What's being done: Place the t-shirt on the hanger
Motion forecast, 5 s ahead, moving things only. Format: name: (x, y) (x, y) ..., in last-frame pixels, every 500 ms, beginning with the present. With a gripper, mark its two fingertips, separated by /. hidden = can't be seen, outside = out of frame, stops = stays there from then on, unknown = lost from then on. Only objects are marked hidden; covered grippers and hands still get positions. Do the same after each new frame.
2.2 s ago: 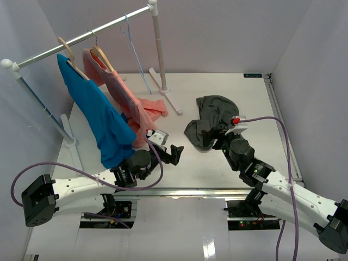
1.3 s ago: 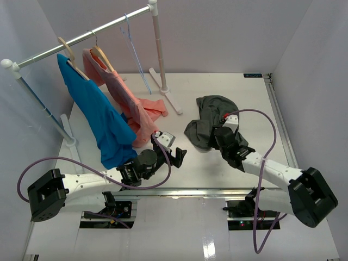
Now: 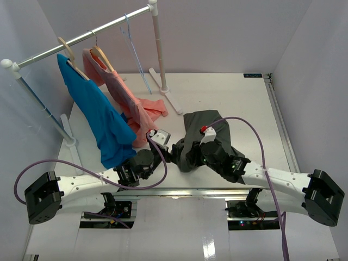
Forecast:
robot's left gripper: (166, 137)/(182, 145) (173, 140)/(187, 149) (175, 142)/(189, 152) (182, 146)/(193, 154) (189, 155)/(189, 155) (167, 137)/(175, 139) (189, 144)/(198, 152) (199, 158)/(206, 165) (199, 156)/(199, 156) (197, 150)/(197, 150) (197, 150)/(197, 150)
robot's right gripper: (187, 154)/(192, 153) (207, 146)/(215, 146) (214, 150)/(221, 151) (223, 146)/(224, 146) (227, 151)/(227, 151) (226, 153)/(226, 153) (225, 154)/(226, 154) (225, 154)/(226, 154) (225, 154)/(226, 154) (217, 155)/(224, 155) (210, 155)/(218, 154)

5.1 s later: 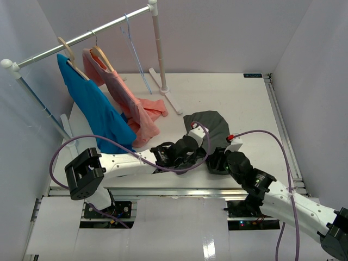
light blue wire hanger: (135, 55) (135, 55) (135, 55) (135, 55) (135, 55) (135, 55) (135, 55) (135, 55) (134, 55) (136, 48) (139, 50)
robot's left gripper: (197, 150)/(197, 150) (198, 148)/(198, 148) (197, 145)/(197, 145) (189, 140)/(189, 140) (187, 138)/(187, 138) (183, 100)/(195, 102) (155, 76)/(169, 74) (139, 80)/(152, 77) (140, 77)/(144, 76) (142, 72)/(142, 72) (140, 76)/(140, 76)
robot's right gripper: (208, 156)/(217, 155) (208, 162)/(217, 161) (219, 160)/(223, 161) (224, 144)/(226, 144) (226, 145)/(226, 145) (218, 140)/(218, 140) (215, 143)/(216, 143) stops

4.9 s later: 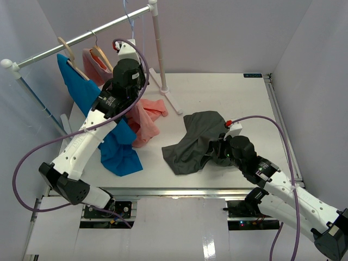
dark grey t-shirt: (200, 143) (200, 143) (201, 143) (202, 143) (204, 144) (206, 144) (206, 143) (206, 143) (209, 143) (212, 143) (213, 143)
light blue wire hanger: (136, 42) (152, 80) (172, 118) (178, 138) (178, 142) (180, 143) (184, 140) (187, 139) (190, 137) (194, 134) (196, 132)
robot's left gripper: (139, 71)/(139, 71) (148, 107)/(148, 107) (157, 142)/(157, 142) (155, 158)/(155, 158) (153, 162)/(153, 162) (158, 162)/(158, 162) (161, 157)/(161, 157) (162, 153)/(162, 153) (167, 149)/(167, 149) (173, 145)/(173, 145) (175, 146)/(175, 146)
robot's right gripper: (214, 143)/(214, 143) (215, 143)/(215, 143) (217, 137)/(217, 137) (224, 133)/(224, 133) (228, 130)/(228, 130) (227, 130)/(227, 130) (224, 131)/(224, 131) (220, 122)/(220, 122) (208, 122)/(208, 122) (198, 125)/(199, 124) (199, 128)/(206, 124)

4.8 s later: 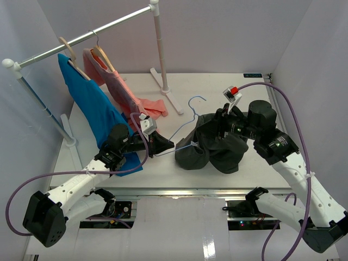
dark grey t-shirt: (213, 144) (214, 143) (213, 142) (214, 143) (220, 140) (220, 141) (217, 146) (217, 147) (217, 152) (218, 152) (221, 154)
light blue wire hanger: (196, 132) (196, 132) (195, 132) (196, 133) (199, 136) (199, 138) (199, 138) (198, 139) (200, 145) (201, 143) (202, 139)
robot's left gripper: (174, 145)/(174, 145) (175, 146)/(175, 146) (174, 146)/(174, 146) (174, 147)/(174, 147) (176, 150)/(176, 150) (176, 150)/(176, 150) (176, 151)/(176, 151) (177, 154)/(177, 154) (176, 155)/(176, 155) (176, 156)/(176, 156) (178, 150)/(178, 150)
robot's right gripper: (197, 128)/(202, 124) (210, 123)/(218, 118) (213, 125)/(222, 118) (218, 125)/(218, 125) (220, 108)/(220, 108) (210, 114)/(220, 107) (209, 137)/(216, 124) (203, 137)/(207, 124) (205, 136)/(210, 119) (201, 138)/(205, 123) (202, 134)/(202, 133)

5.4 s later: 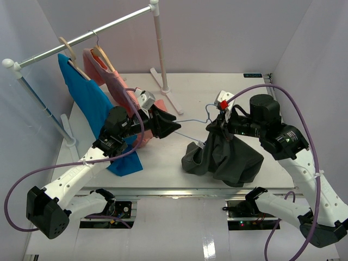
dark grey t-shirt: (223, 156) (223, 156) (223, 155) (223, 155) (221, 154) (217, 154) (215, 153) (213, 154) (211, 154) (213, 155) (214, 157)
light blue wire hanger: (204, 135) (207, 129) (210, 126) (212, 127) (220, 132) (220, 136) (218, 137) (217, 138) (212, 138) (211, 138) (207, 138)
robot's left gripper: (176, 118)/(181, 125) (175, 132)/(180, 135) (188, 147)/(193, 149) (199, 146)/(199, 146) (186, 114)/(186, 114) (184, 108)/(184, 108) (180, 107)/(180, 107) (178, 108)/(178, 108) (174, 107)/(174, 107) (181, 110)/(181, 110) (196, 120)/(196, 120)
robot's right gripper: (206, 127)/(206, 127) (211, 123)/(211, 123) (212, 119)/(212, 119) (215, 119)/(215, 119) (228, 126)/(228, 126) (229, 132)/(230, 132) (227, 134)/(227, 134) (225, 135)/(225, 134) (221, 135)/(221, 135) (220, 138)/(220, 138) (213, 139)/(213, 139)

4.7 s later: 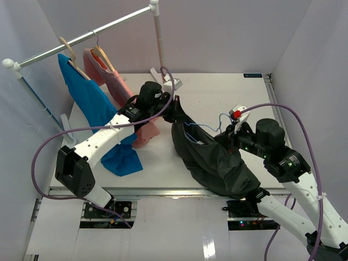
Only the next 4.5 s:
dark grey t-shirt: (214, 156) (215, 158) (213, 161) (211, 167) (207, 171) (203, 171) (199, 170) (197, 168) (191, 167) (186, 166)
light blue wire hanger: (210, 138) (204, 137) (203, 143) (204, 150) (204, 153) (200, 153) (197, 151) (197, 147) (192, 143) (189, 140)
robot's left gripper: (188, 119)/(188, 119) (196, 123)/(198, 124) (173, 113)/(179, 121) (169, 131)/(170, 141) (174, 146)/(173, 153) (182, 150)/(181, 153) (184, 154)/(184, 154) (183, 150)/(183, 150) (176, 146)/(176, 146) (171, 141)/(171, 141)
robot's right gripper: (215, 137)/(215, 136) (210, 136)/(210, 136) (207, 142)/(207, 142) (207, 148)/(207, 148) (205, 152)/(205, 152) (200, 152)/(200, 152) (197, 150)/(197, 149) (198, 146)/(199, 142) (202, 147)/(207, 136) (212, 136)/(219, 130)

